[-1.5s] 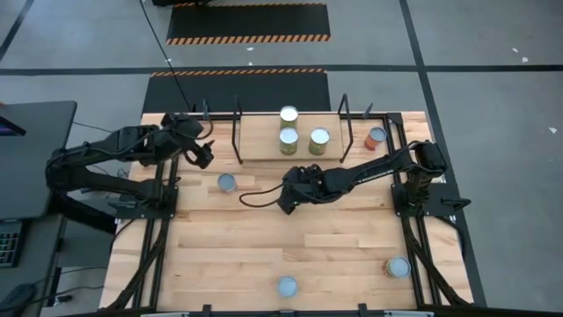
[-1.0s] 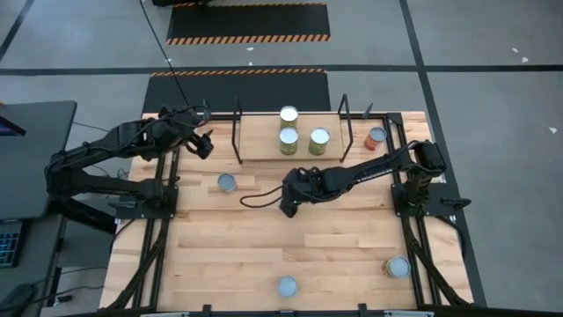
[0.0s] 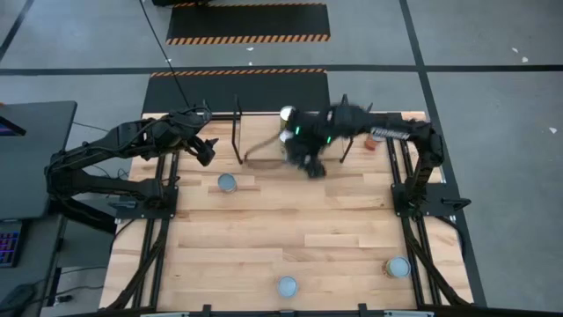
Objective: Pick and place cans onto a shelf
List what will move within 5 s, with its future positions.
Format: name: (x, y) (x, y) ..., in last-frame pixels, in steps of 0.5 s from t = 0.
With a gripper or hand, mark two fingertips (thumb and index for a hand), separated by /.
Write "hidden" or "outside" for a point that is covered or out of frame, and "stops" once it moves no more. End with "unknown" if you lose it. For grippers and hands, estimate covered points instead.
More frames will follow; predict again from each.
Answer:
green-labelled can: (291, 146) (301, 134) (311, 122) (317, 116) (319, 118) stops
robot's left gripper: (206, 125)/(219, 139) (213, 122)/(225, 136) (220, 111)/(232, 125) (224, 101)/(237, 114) (223, 99)/(236, 113) (216, 95)/(230, 110) stops
robot's right gripper: (300, 165)/(295, 146) (320, 110)/(317, 93) (317, 121)/(316, 106) (319, 124)/(320, 109) (318, 122)/(320, 106) (316, 127)/(318, 110) (319, 134)/(320, 116) (324, 135)/(324, 118) (326, 129)/(324, 110) (325, 134)/(324, 116) (321, 128)/(322, 110)

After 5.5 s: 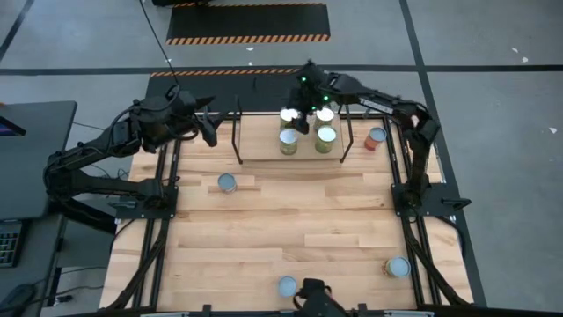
robot's left gripper: (217, 96)/(230, 110) (221, 105)/(232, 120) (221, 105)/(232, 120) (221, 105)/(232, 120) (221, 105)/(232, 119) (221, 103)/(232, 117) (221, 103)/(232, 117) (222, 104)/(233, 119) (219, 108)/(230, 122) (224, 120)/(232, 135) (223, 160)/(232, 172)
robot's right gripper: (284, 127)/(287, 110) (289, 133)/(291, 117) (289, 137)/(289, 119) (296, 135)/(296, 117) (293, 134)/(294, 116) (291, 135)/(294, 119) (287, 128)/(292, 112) (292, 131)/(297, 117) (292, 132)/(298, 118) (287, 126)/(293, 112) (305, 134)/(312, 115)

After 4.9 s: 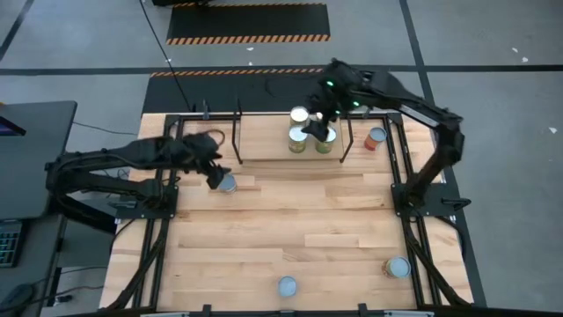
short silver can: (227, 183) (227, 183) (227, 183) (227, 183) (227, 183) hidden (249, 191) (274, 151) (275, 144) stops
robot's left gripper: (223, 157)/(232, 170) (220, 171)/(229, 183) (214, 170)/(225, 187) (220, 173)/(227, 192) (226, 173)/(232, 191) (227, 179)/(233, 193) (248, 182)/(251, 198) (273, 141)/(275, 157) (273, 135)/(276, 149) (275, 135)/(277, 149) (275, 130)/(278, 148)
robot's right gripper: (302, 132)/(309, 114) (324, 139)/(330, 116) (331, 145)/(336, 121) (329, 127)/(337, 105) (328, 126)/(336, 105) (331, 131)/(339, 109) (335, 138)/(341, 117) (337, 151)/(343, 129) (334, 153)/(341, 132) (330, 151)/(337, 130) (329, 150)/(337, 130)

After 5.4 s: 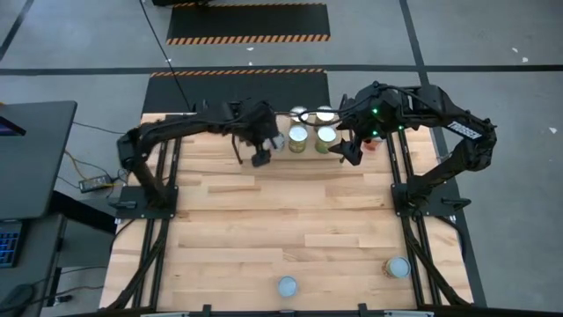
robot's left gripper: (268, 138)/(272, 157) (264, 201)/(264, 224) (264, 260)/(261, 284) (270, 273)/(269, 295) (280, 272)/(280, 294) (287, 273)/(284, 296) (300, 279)/(298, 305) (295, 277)/(295, 302) (291, 277)/(291, 301) (288, 268)/(288, 286) (277, 164)/(282, 181)
robot's right gripper: (329, 151)/(336, 131) (329, 208)/(321, 183) (317, 261)/(309, 236) (304, 287)/(299, 263) (313, 288)/(310, 265) (320, 293)/(320, 269) (321, 294)/(322, 271) (327, 300)/(329, 276) (327, 300)/(329, 277) (330, 288)/(333, 264) (312, 231)/(319, 211)

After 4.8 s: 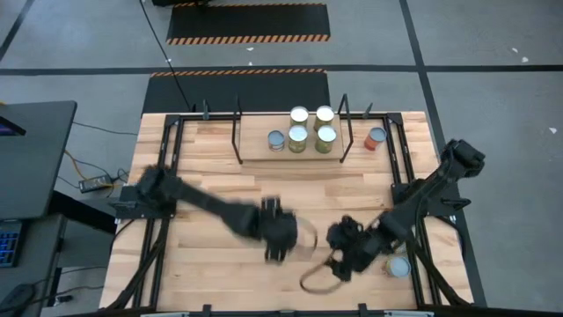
pink-labelled can: hidden (274, 134) (275, 114) (277, 112) (277, 113) (276, 119) stops
hand on the left: outside outside outside outside (266, 297)/(249, 278) (264, 288)/(248, 272) (263, 291)/(246, 276) (261, 292)/(244, 278) (255, 304)/(238, 292) (251, 313)/(233, 307) (249, 315)/(231, 310)
robot's left gripper: (284, 220)/(285, 238) (269, 124)/(276, 138) (269, 105)/(276, 116) (272, 109)/(279, 119) (274, 109)/(280, 119) (273, 112)/(275, 124) (274, 116)/(277, 129) (272, 112)/(277, 126) (269, 99)/(276, 114) (271, 96)/(281, 111) (265, 98)/(273, 115)
robot's right gripper: (322, 263)/(327, 240) (313, 196)/(321, 176) (313, 162)/(323, 144) (298, 145)/(312, 133) (303, 147)/(316, 136) (316, 165)/(324, 150) (317, 166)/(323, 150) (314, 143)/(322, 127) (323, 116)/(338, 105) (358, 115)/(376, 116) (376, 119)/(392, 129)

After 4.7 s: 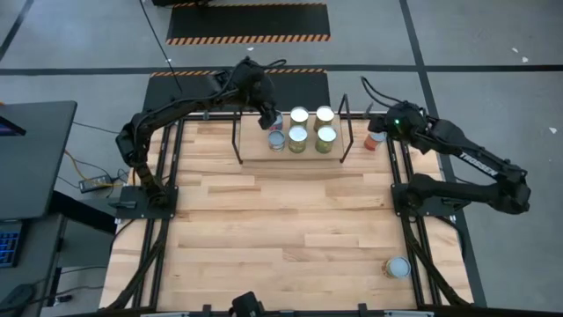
red-labelled can: (375, 138) (375, 138) (375, 138) (372, 136) (375, 131) (367, 122) (341, 139) (306, 194) (300, 224) hidden (304, 226)
hand on the right: outside outside (396, 313)/(413, 306) (388, 304)/(406, 297) (389, 306)/(406, 296) outside outside outside outside outside outside
robot's left gripper: (271, 98)/(280, 114) (262, 98)/(270, 115) (266, 99)/(272, 117) (265, 101)/(271, 118) (267, 101)/(274, 118) (276, 103)/(282, 117) (271, 104)/(276, 117) (246, 146)/(242, 167) (231, 172)/(227, 195) (231, 173)/(231, 197) (254, 188)/(248, 212)
robot's right gripper: (373, 121)/(391, 126) (376, 120)/(388, 135) (375, 124)/(386, 140) (370, 125)/(381, 142) (371, 125)/(380, 138) (371, 110)/(384, 116) (341, 135)/(350, 124) (302, 207)/(300, 189) (306, 237)/(296, 222) (309, 238)/(298, 218) (320, 227)/(321, 205)

